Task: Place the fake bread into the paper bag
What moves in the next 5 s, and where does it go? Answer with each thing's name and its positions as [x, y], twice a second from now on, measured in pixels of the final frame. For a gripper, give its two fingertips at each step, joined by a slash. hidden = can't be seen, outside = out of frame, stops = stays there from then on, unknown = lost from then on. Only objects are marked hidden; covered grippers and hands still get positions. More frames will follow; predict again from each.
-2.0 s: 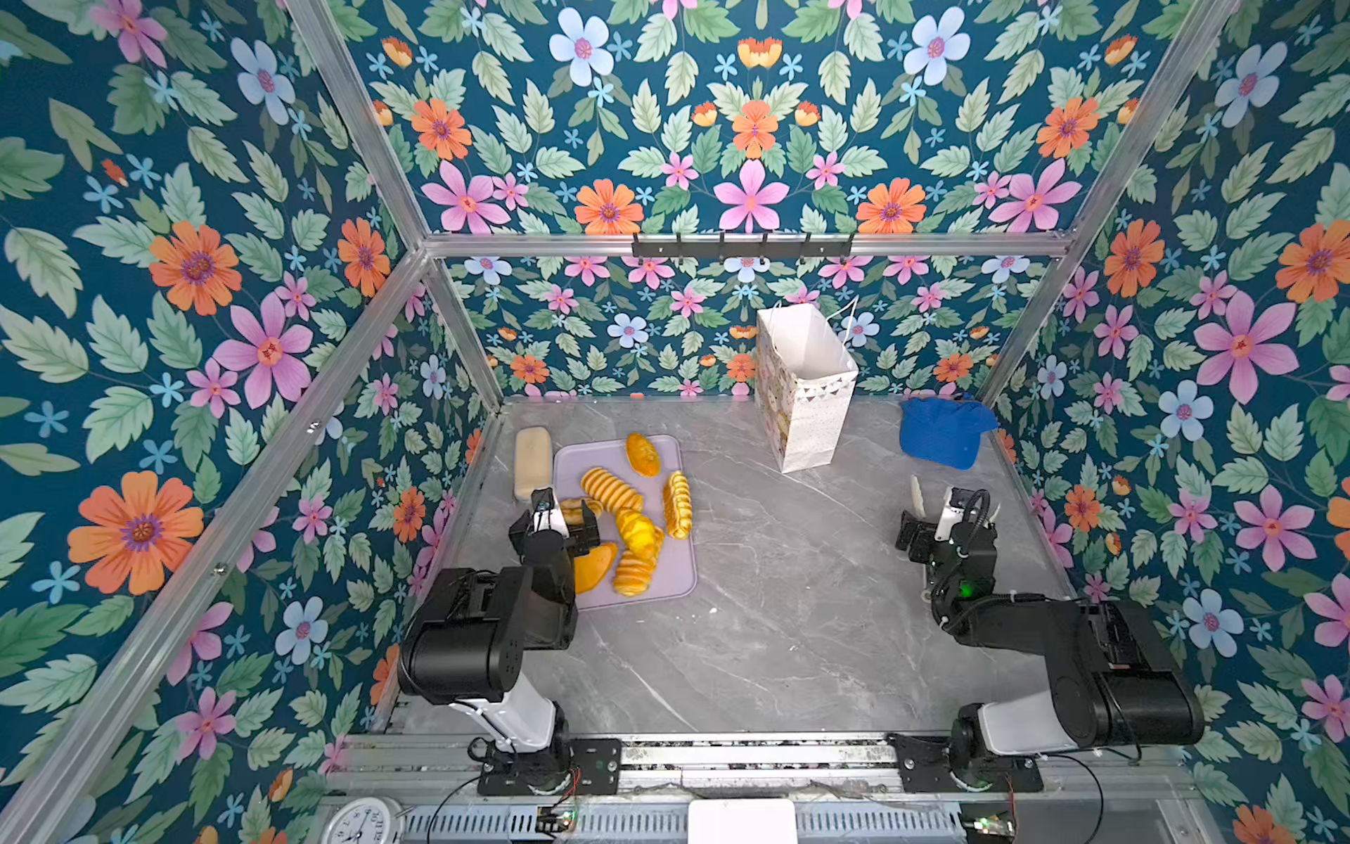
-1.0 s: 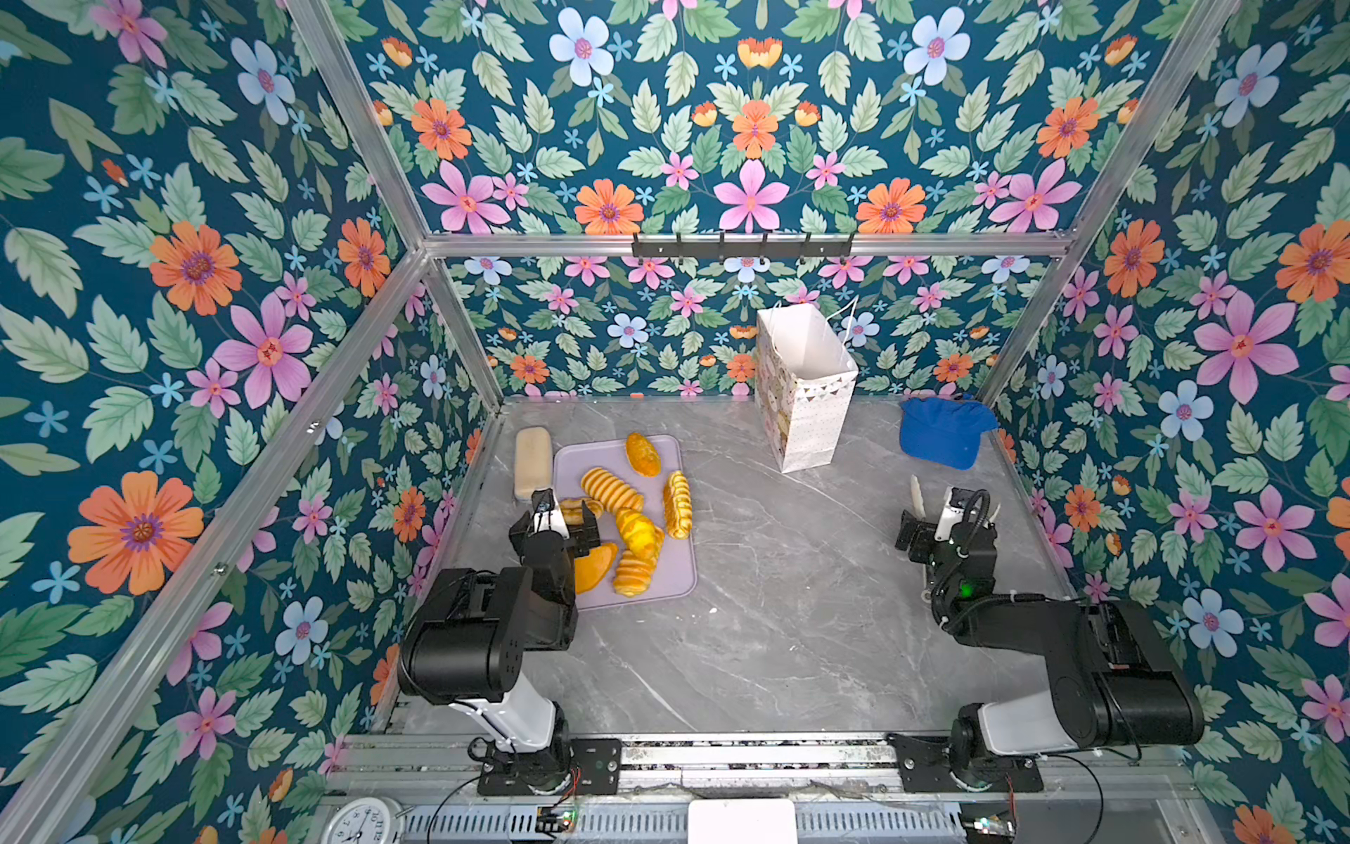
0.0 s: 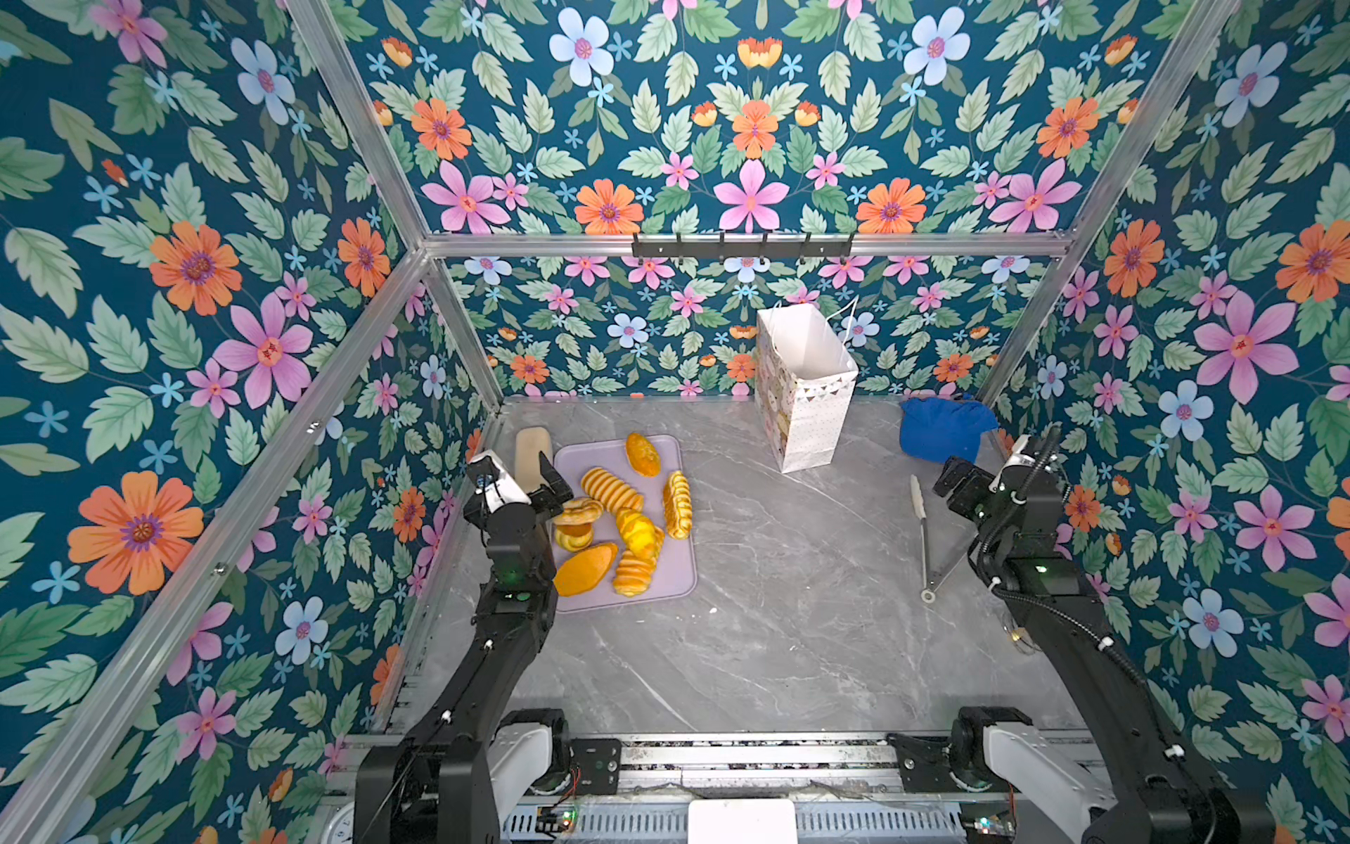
white paper bag: [804, 386] [804, 386] [804, 386] [804, 386] [804, 386] [804, 393] [810, 444] [806, 502] [810, 522] [826, 533] [837, 536]
robot's left gripper: [481, 483]/[536, 456] [522, 471]/[561, 446] [664, 470]/[705, 460] [677, 472]/[720, 465] [668, 480]/[711, 471] [654, 477]/[699, 467] [627, 486]/[674, 474] [611, 488]/[659, 475] [591, 484]/[634, 468] [598, 485]/[639, 470] [609, 486]/[648, 472]
robot's right gripper: [952, 460]/[1003, 487] [945, 428]/[976, 448] [901, 384]/[934, 403] [849, 351]/[883, 360] [844, 357]/[866, 362] [848, 359]/[850, 359] [855, 397]/[856, 398] [851, 476]/[852, 477] [856, 510]/[857, 511] [875, 515]/[876, 516] [886, 526]/[901, 539]

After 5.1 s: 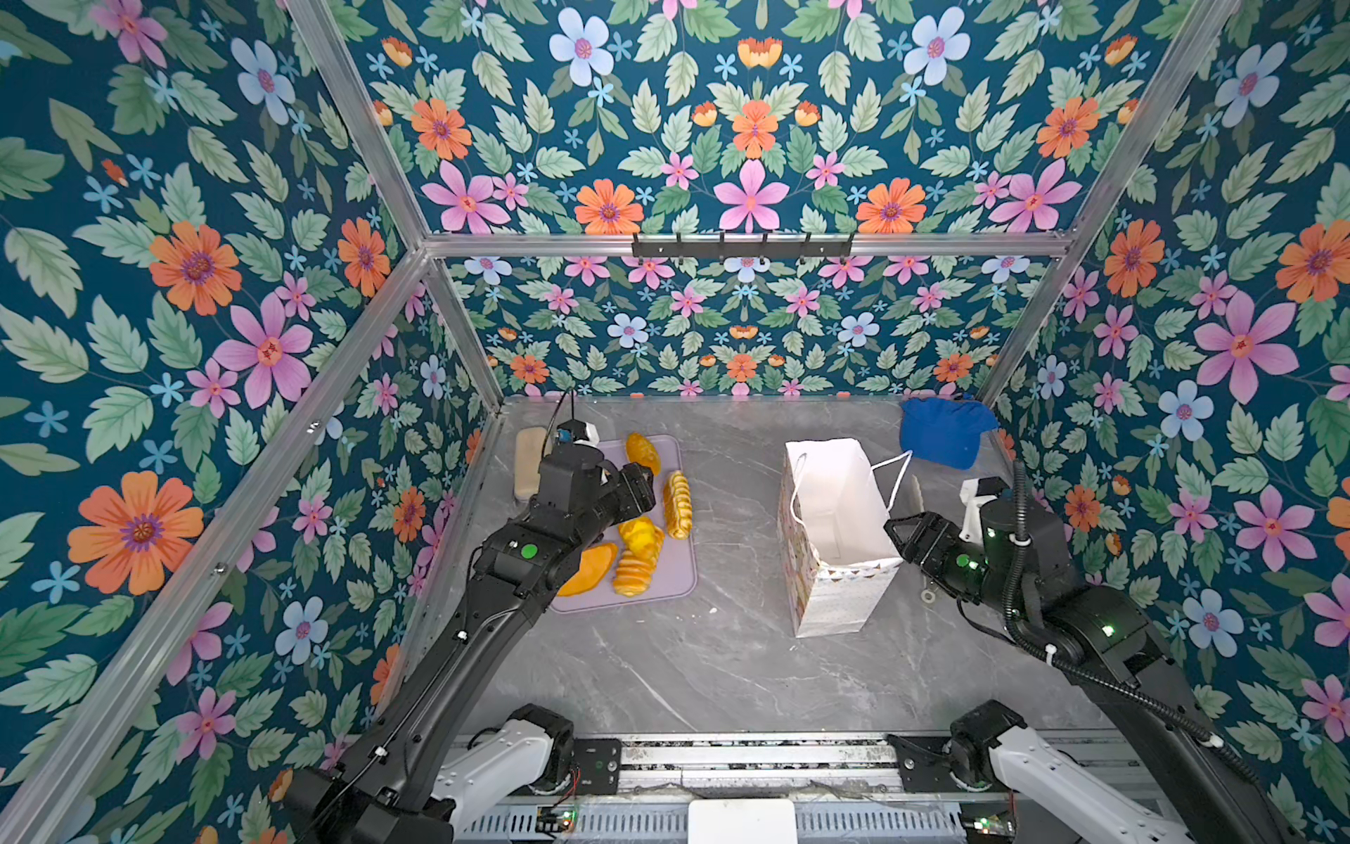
metal tongs with cream tips: [943, 540] [943, 540] [943, 540] [943, 540] [942, 540] [937, 539] [948, 522] [972, 495] [897, 456] [747, 433] [681, 502]
robot's left gripper: [610, 486]/[649, 472] [604, 483]/[648, 468] [601, 505]/[647, 490] [608, 509]/[653, 496] [611, 506]/[655, 493] [609, 506]/[653, 492] [606, 503]/[651, 489] [605, 500]/[650, 486] [593, 494]/[641, 478] [550, 510]/[595, 486] [541, 549]/[574, 519]
robot's right gripper: [887, 524]/[912, 545] [952, 511]/[993, 537] [956, 545]/[990, 582] [926, 550]/[968, 586] [913, 553]/[957, 580] [915, 556]/[953, 576] [929, 546]/[951, 558] [951, 518]/[967, 527] [940, 454]/[954, 458] [762, 472]/[776, 463] [690, 525]/[703, 516]

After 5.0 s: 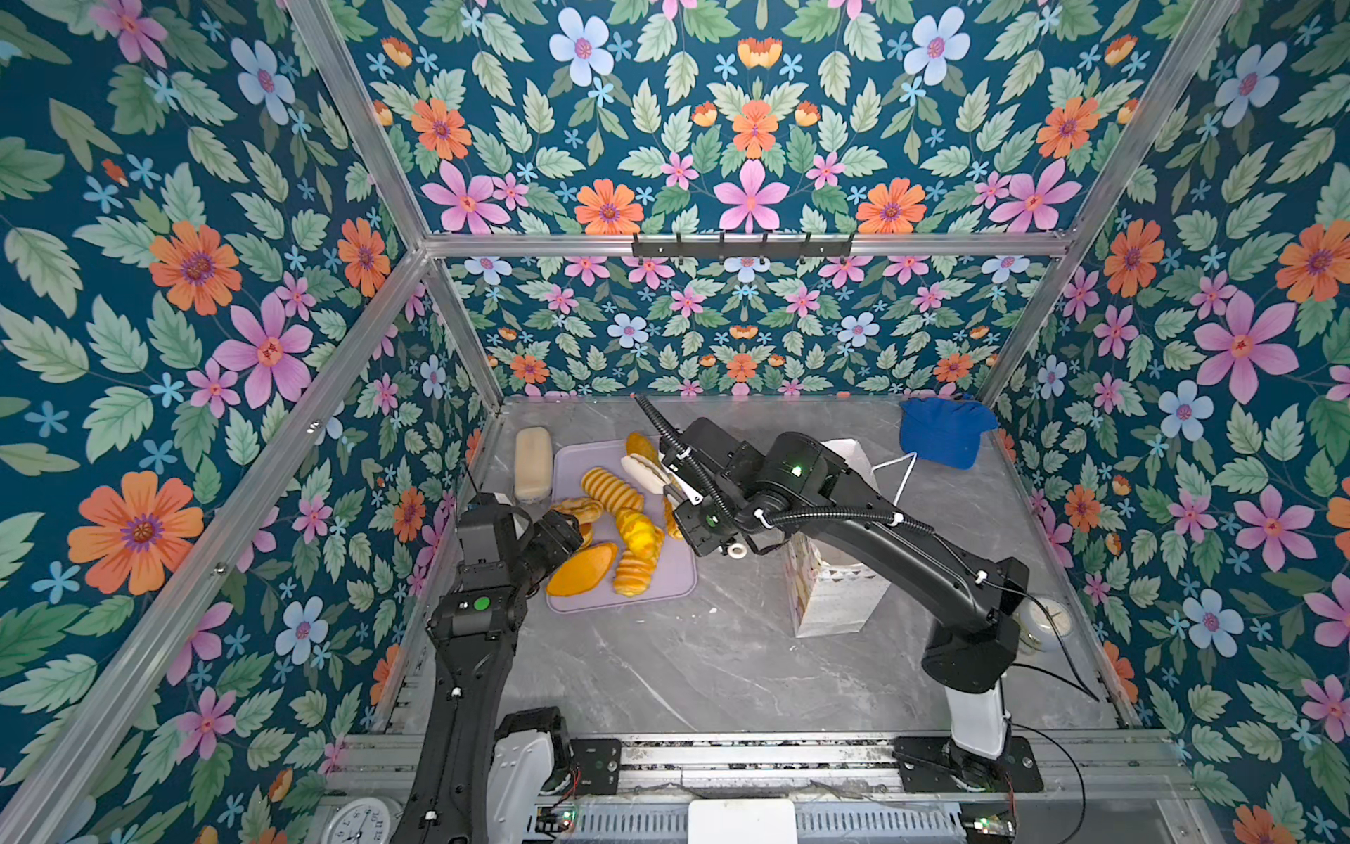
metal tongs with cream tips: [681, 502] [698, 506] [698, 504] [699, 502] [704, 500] [702, 499] [702, 496] [702, 462] [806, 443] [909, 424] [918, 456]
ridged yellow fake bread: [677, 504] [677, 504] [677, 504] [677, 504] [677, 504] [677, 503] [677, 498] [664, 447] [757, 402] [850, 357] [861, 391]
robot's left gripper: [541, 549]/[574, 519] [549, 551]/[577, 520] [552, 543]/[580, 515] [555, 544]/[582, 516] [592, 535]/[628, 508] [593, 532]/[629, 505] [592, 529]/[628, 502] [627, 504]/[668, 486] [710, 492]/[761, 488] [755, 500]/[812, 504] [763, 519]/[822, 526]
robot's right gripper: [690, 525]/[703, 517] [703, 530]/[716, 524] [701, 531]/[717, 525] [705, 521]/[722, 516] [712, 521]/[733, 515] [707, 527]/[728, 522] [710, 523]/[721, 521] [708, 489]/[720, 486] [779, 435]/[793, 433] [900, 452]/[916, 450] [903, 490]/[919, 488]

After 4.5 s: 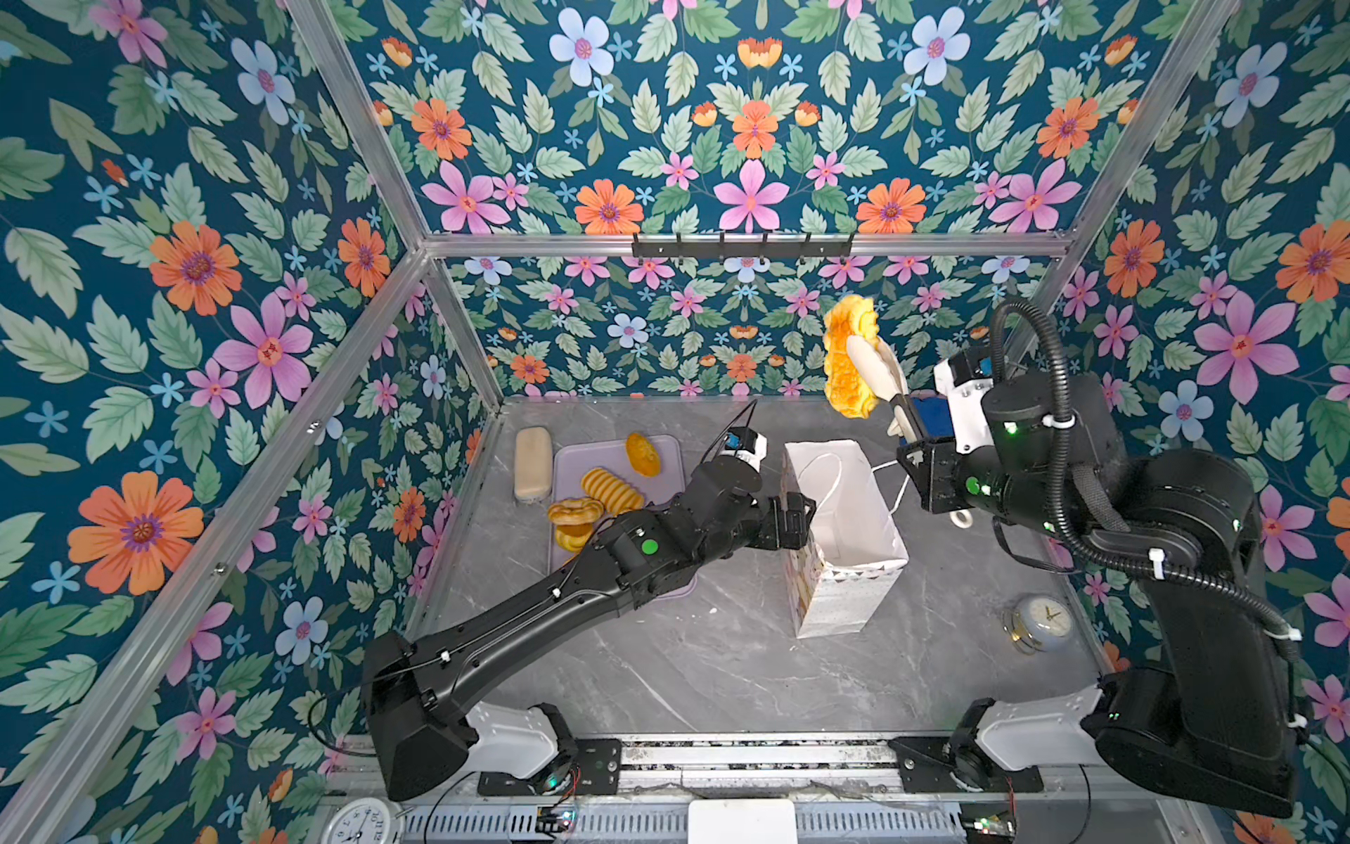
white paper bag: [842, 536] [842, 536] [842, 536] [840, 536] [825, 534] [797, 532] [790, 531] [783, 530] [778, 530] stops
metal tongs with cream tips: [909, 424] [918, 456] [926, 487] [909, 523] [896, 544] [848, 528] [853, 548] [859, 568] [850, 590] [882, 559] [917, 509]
ridged yellow fake bread: [850, 357] [861, 391] [871, 426] [854, 471] [841, 498] [789, 530] [775, 538] [761, 547] stops
robot's left gripper: [755, 500]/[812, 504] [763, 519]/[822, 526] [759, 506]/[812, 507] [789, 499]/[801, 499] [791, 495]/[792, 495] [759, 502]/[760, 502] [733, 496]/[733, 496] stops
robot's right gripper: [900, 452]/[917, 450] [903, 490]/[919, 488] [922, 515]/[938, 513] [907, 550]/[922, 548] [895, 570]/[910, 568] [850, 557]/[873, 553] [856, 529]/[876, 526] [868, 575]/[882, 569] [841, 624]/[853, 615] [885, 585]/[900, 574] [904, 542]/[922, 540]

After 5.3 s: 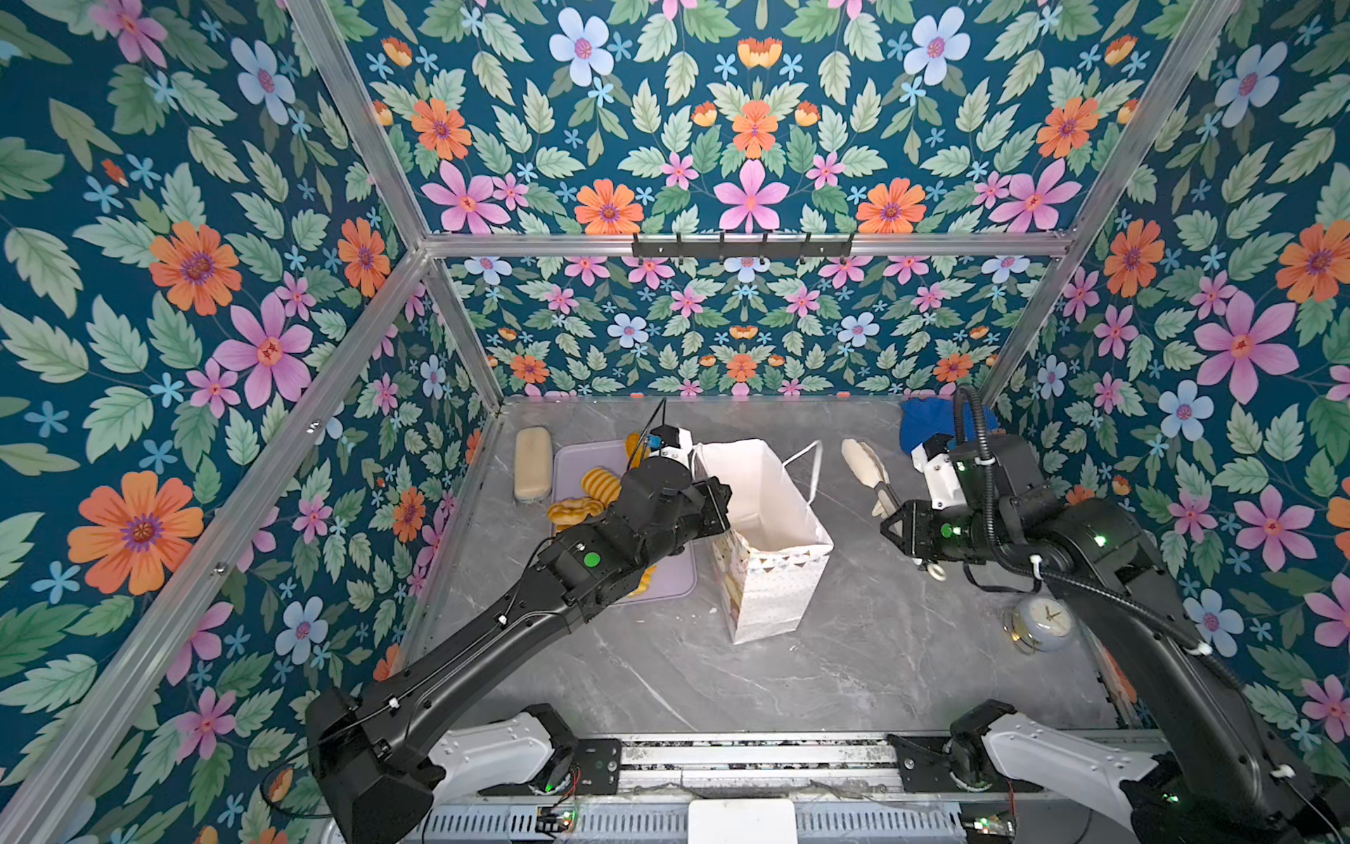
white paper bag: [764, 538] [724, 536] [742, 536] [749, 536] [749, 536] [749, 536] [746, 537] [733, 545] [733, 546] [748, 538] [750, 537]
metal tongs with cream tips: [892, 504] [871, 433] [816, 405] [757, 414] [698, 450] [687, 468] [647, 529] [665, 545] [665, 547] [651, 531] [726, 533]
robot's left gripper: [727, 489]/[728, 489] [692, 503]/[734, 491] [669, 507]/[723, 498] [634, 503]/[691, 492] [553, 516]/[606, 490] [550, 518]/[595, 487] [491, 532]/[516, 488] [496, 531]/[516, 487] [508, 532]/[529, 491] [541, 512]/[570, 476] [552, 490]/[584, 457]
robot's right gripper: [883, 528]/[898, 530] [863, 457]/[875, 459] [810, 423]/[823, 421] [762, 435]/[775, 431] [702, 489]/[716, 481] [693, 496]/[707, 488] [647, 562]/[660, 553] [671, 569]/[686, 560] [667, 568]/[684, 559] [655, 556]/[673, 546] [696, 516]/[714, 506]

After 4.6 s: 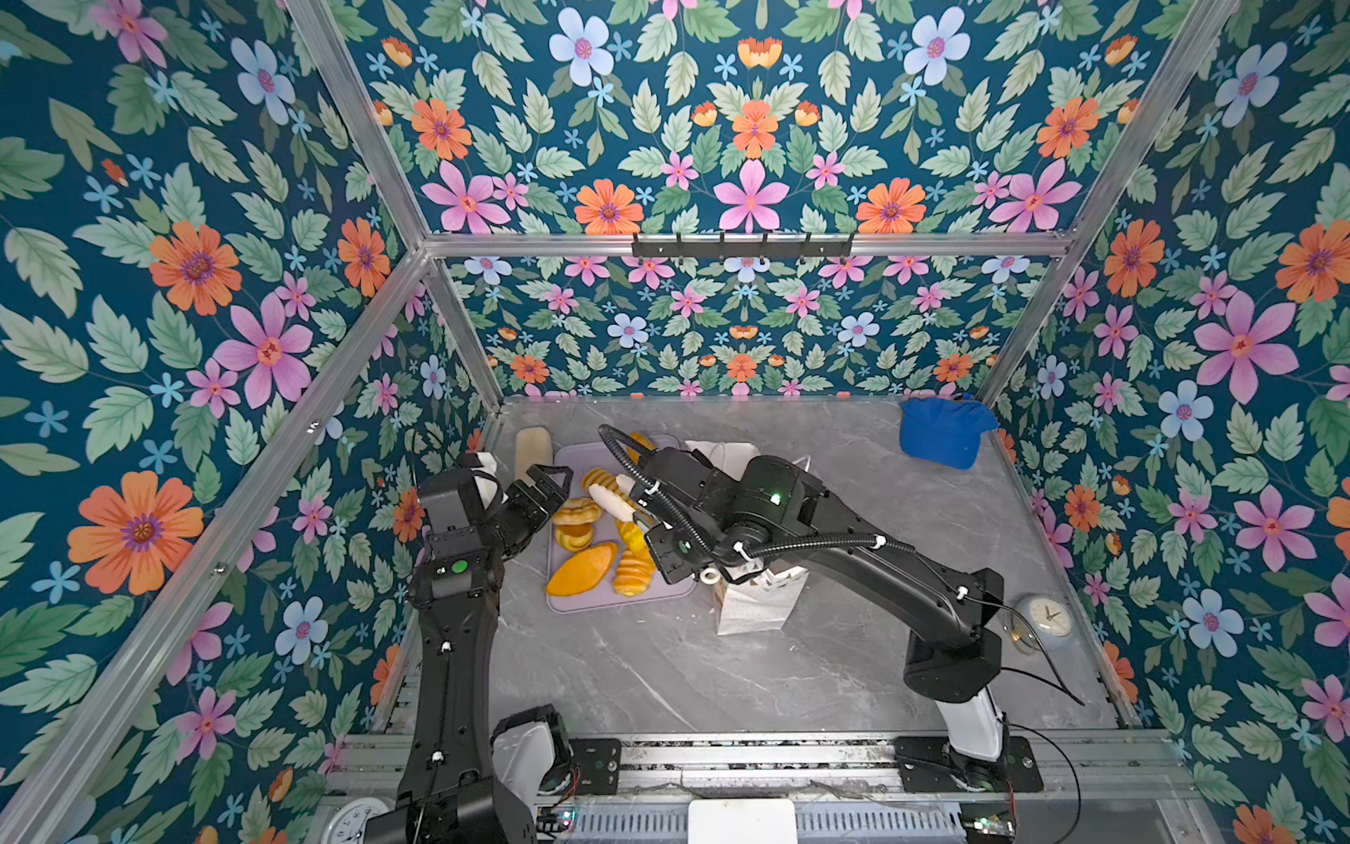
metal tongs with cream tips: [648, 527] [746, 535] [844, 542] [901, 562] [890, 563] [880, 572] stops
robot's left gripper: [539, 506]/[568, 470] [565, 485]/[601, 454] [662, 451]/[718, 440] [790, 440]/[856, 447] [826, 444]/[891, 450] [836, 426]/[905, 431] [874, 419]/[933, 424] [865, 511]/[923, 524] [854, 566]/[909, 585] [848, 582]/[901, 601] [847, 578]/[893, 594]
robot's right gripper: [660, 553]/[679, 542] [717, 495]/[735, 487] [898, 498]/[916, 499] [893, 586]/[910, 591] [871, 585]/[902, 603] [888, 556]/[927, 578] [971, 552]/[1015, 589] [1015, 557]/[1060, 596] [999, 560]/[1051, 600] [993, 558]/[1045, 598] [989, 553]/[1040, 593]

